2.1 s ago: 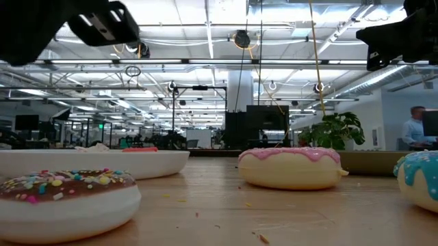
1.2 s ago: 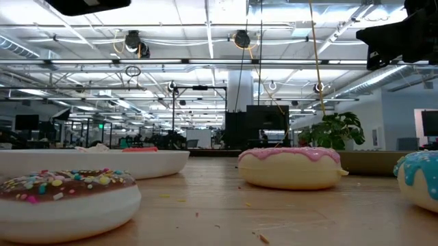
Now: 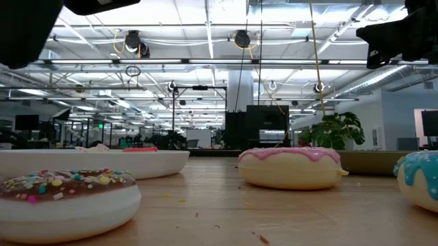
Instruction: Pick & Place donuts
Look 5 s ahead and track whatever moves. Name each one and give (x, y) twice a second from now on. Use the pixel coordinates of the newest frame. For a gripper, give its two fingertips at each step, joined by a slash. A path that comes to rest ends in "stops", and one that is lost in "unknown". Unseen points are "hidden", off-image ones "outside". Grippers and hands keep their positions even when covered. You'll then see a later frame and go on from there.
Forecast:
white donut with chocolate icing and sprinkles: (62, 205) (62, 205) (62, 205) (62, 205) (62, 205) (72, 204) (80, 204) stops
robot's left gripper: (18, 60)/outside (35, 115)/outside (24, 165)/outside (22, 180)/outside outside outside outside outside outside outside outside

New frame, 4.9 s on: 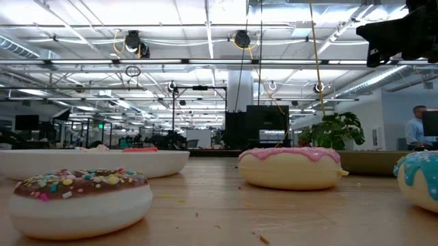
donut with blue topping: hidden (99, 10) (85, 64) (70, 118) (63, 141) (62, 142) (60, 147) (58, 153) (64, 157) stops
robot's left gripper: outside (104, 28)/(98, 19) (88, 112)/(80, 108) (72, 143)/(63, 144) (68, 150)/(57, 152) (65, 154)/(55, 156) (57, 164)/(48, 167) (54, 165)/(40, 169) (76, 152)/(57, 151) (68, 151)/(38, 145) (64, 132)/(48, 122)

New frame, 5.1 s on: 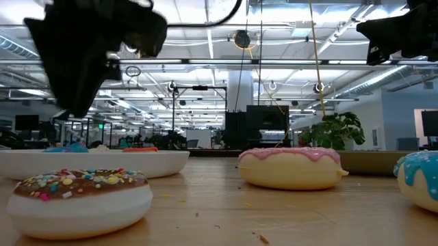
robot's left gripper: (73, 120)/(60, 112) (86, 79)/(85, 78) (101, 83)/(100, 82) (115, 85)/(114, 84) (131, 83)/(131, 83) (144, 57)/(144, 56) outside outside outside outside outside

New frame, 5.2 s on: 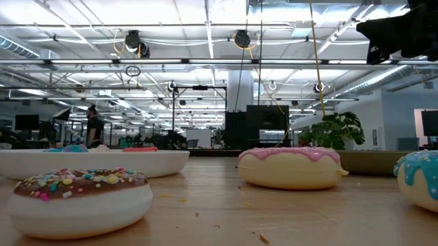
white donut with chocolate icing and sprinkles: (80, 204) (80, 204) (80, 204) (83, 179) (65, 192) (53, 205) (82, 152) hidden hidden hidden (129, 107)
robot's left gripper: outside (184, 5)/outside (153, 119)/(18, 93) (154, 193)/(38, 227) (131, 197)/outside (117, 207)/outside (105, 181)/(20, 189) (130, 6)/outside outside (165, 24)/(159, 14) (140, 123)/(127, 120)

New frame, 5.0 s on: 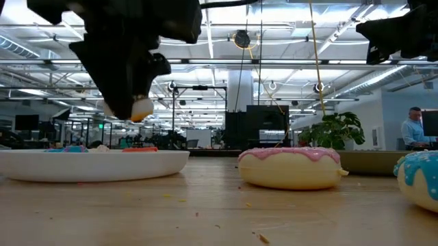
white donut with chocolate icing and sprinkles: (129, 107) hidden hidden (118, 162) stops
robot's left gripper: (140, 123)/(127, 120) (147, 151)/(137, 151) (138, 170)/(118, 175) (143, 105)/(120, 99) outside (119, 18)/(119, 18) (119, 75)/(119, 75) (123, 83)/(123, 83) (124, 77)/(124, 77) (125, 68)/(125, 68) (125, 68)/(125, 68)
robot's right gripper: (360, 32)/(360, 32) (360, 32)/(360, 32) (360, 32)/(360, 32) (360, 32)/(360, 32) (359, 33)/(359, 33) (360, 32)/(360, 32) (353, 40)/(353, 40) (313, 12)/(313, 12) outside outside outside

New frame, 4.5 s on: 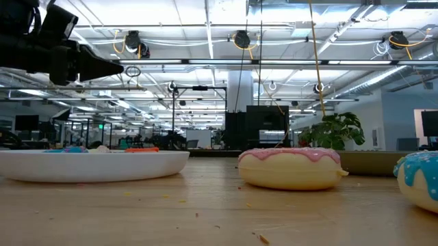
yellow donut with dark chocolate icing: hidden hidden hidden hidden hidden hidden (409, 33) (352, 61) (335, 111) (349, 145) (350, 152)
robot's right gripper: outside outside outside outside outside outside (425, 44)/(423, 45) (337, 63)/(337, 63) (327, 110)/(327, 110) (349, 140)/(349, 140) (344, 142)/(344, 141)

